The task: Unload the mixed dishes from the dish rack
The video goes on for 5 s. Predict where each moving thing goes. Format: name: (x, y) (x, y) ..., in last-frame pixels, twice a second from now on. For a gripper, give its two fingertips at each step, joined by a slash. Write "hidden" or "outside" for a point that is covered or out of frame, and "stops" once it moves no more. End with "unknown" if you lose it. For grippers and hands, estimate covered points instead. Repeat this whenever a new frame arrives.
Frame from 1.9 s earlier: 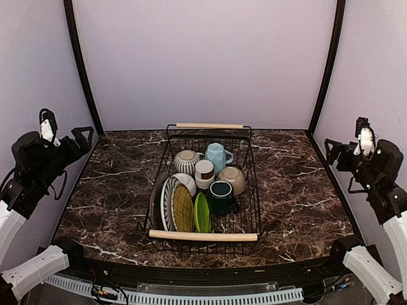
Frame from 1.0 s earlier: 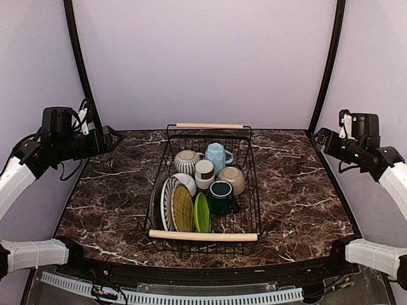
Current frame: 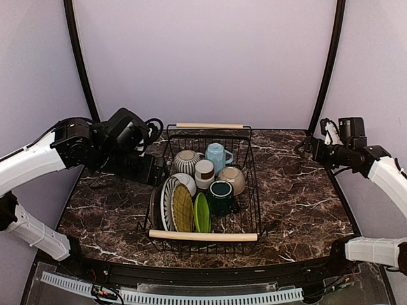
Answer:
grey reindeer plate: (160, 202) (160, 202) (160, 202) (159, 202) (160, 200) (165, 185) (170, 167) (146, 146) (123, 146) (104, 146) (102, 153)
robot's left gripper: (145, 170)/(168, 175) (148, 175)/(163, 179) (153, 180)/(163, 184) (156, 184)/(160, 185) (160, 178)/(162, 179) (165, 157)/(167, 158) (164, 135)/(166, 136) (140, 115)/(142, 116) (104, 113)/(106, 112) (85, 149)/(86, 147) (85, 158)/(85, 156)
robot's right gripper: (295, 149)/(315, 156) (294, 152)/(313, 159) (294, 154)/(313, 161) (293, 159)/(313, 165) (293, 158)/(313, 165) (293, 159)/(312, 166) (292, 159)/(312, 166) (291, 161)/(310, 168) stops

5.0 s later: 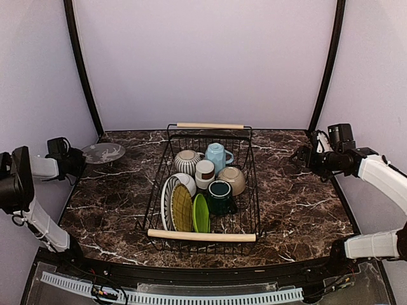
grey reindeer plate: (102, 153) (111, 155) (114, 158) (114, 160) (114, 161) (114, 161) (114, 161) (114, 161) hidden hidden hidden
robot's left gripper: (86, 158)/(86, 157) (95, 160)/(95, 158) (94, 167)/(98, 153) (85, 171)/(93, 152) (101, 169)/(113, 155) (134, 163)/(151, 158) (151, 166)/(176, 173) (152, 176)/(172, 184) (156, 186)/(171, 193) (161, 192)/(171, 197) (167, 189)/(171, 191)
robot's right gripper: (290, 159)/(309, 168) (291, 158)/(310, 167) (291, 158)/(310, 166) (290, 162)/(309, 170) (288, 162)/(306, 171) (285, 162)/(302, 172) (286, 164)/(304, 174) (286, 167)/(304, 177) (286, 169)/(304, 179) stops

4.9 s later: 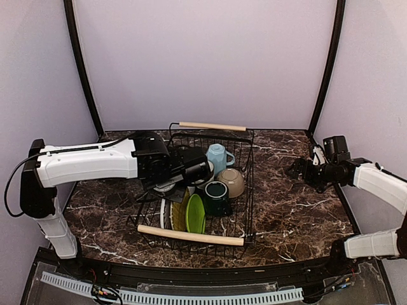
black and white striped plate: (170, 207) (169, 205) (169, 193) (149, 158) (114, 134) (99, 148) (106, 149) (111, 152) (111, 154) (110, 157) (108, 160)
robot's left gripper: (167, 190)/(171, 191) (167, 185)/(171, 187) (168, 170)/(171, 171) (143, 136)/(147, 137) (105, 112)/(108, 112) (83, 142)/(85, 140) (91, 151)/(92, 149) (97, 153)/(98, 151) (98, 154)/(99, 152) (94, 159)/(99, 150) (90, 164)/(98, 151)

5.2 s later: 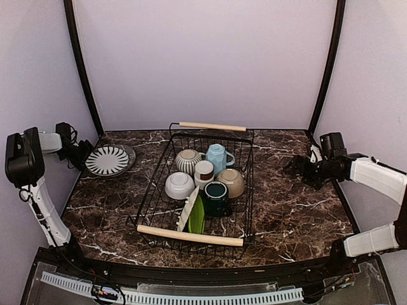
yellow woven-pattern plate: (188, 210) (188, 210) (188, 210) (188, 210) (188, 210) (188, 210) (188, 210) (187, 210) (183, 210) (179, 209) (179, 209)
robot's left gripper: (89, 165)/(98, 151) (88, 167)/(98, 154) (91, 164)/(103, 151) (80, 152)/(95, 139) (115, 125)/(135, 121) (177, 145)/(200, 156) (187, 177)/(206, 191) (185, 179)/(204, 192) (180, 182)/(195, 192) (179, 187)/(189, 193) (175, 193)/(181, 197)
robot's right gripper: (284, 170)/(302, 180) (283, 171)/(301, 181) (283, 171)/(300, 181) (283, 172)/(300, 182) (282, 173)/(299, 183) (282, 172)/(300, 182) (283, 175)/(300, 185) (283, 177)/(300, 187) stops

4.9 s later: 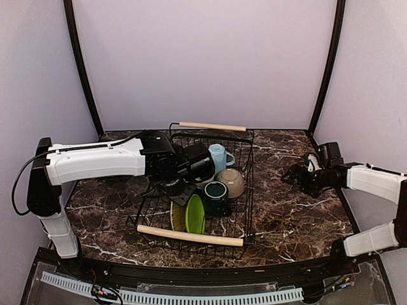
yellow woven-pattern plate: (179, 209) (177, 206) (172, 199) (143, 152) (113, 106) (113, 134) (106, 144) (110, 157) (112, 159) stops
robot's left gripper: (175, 192)/(182, 196) (177, 191)/(179, 192) (178, 181)/(180, 182) (170, 143)/(172, 144) (99, 96)/(101, 95) (101, 133)/(102, 132) (94, 145)/(94, 144) (98, 157)/(99, 156) (99, 162)/(104, 153) (87, 162)/(101, 148) (97, 137)/(116, 128)
robot's right gripper: (282, 179)/(299, 189) (281, 180)/(298, 189) (281, 180)/(298, 190) (281, 179)/(299, 189) (287, 170)/(304, 179) (291, 161)/(308, 170) (286, 162)/(302, 171) (285, 163)/(301, 172) (285, 165)/(301, 174) (287, 165)/(304, 174) (287, 167)/(303, 177)

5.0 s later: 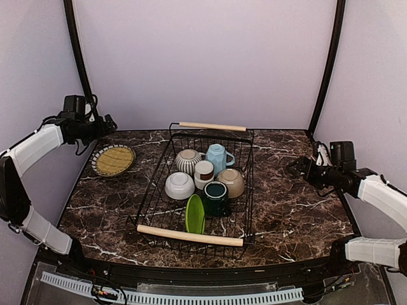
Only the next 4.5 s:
lime green plate: (195, 215) (195, 215) (195, 215) (195, 215) (195, 216) (193, 216) (192, 214) (196, 200) (163, 164) (111, 122)
robot's left gripper: (98, 135)/(117, 127) (140, 139)/(161, 139) (177, 181)/(202, 189) (182, 206)/(202, 215) (186, 206)/(195, 211) (185, 206)/(188, 207) (187, 199)/(189, 200) (191, 182)/(193, 183) (148, 137)/(149, 137) (93, 117)/(94, 117)

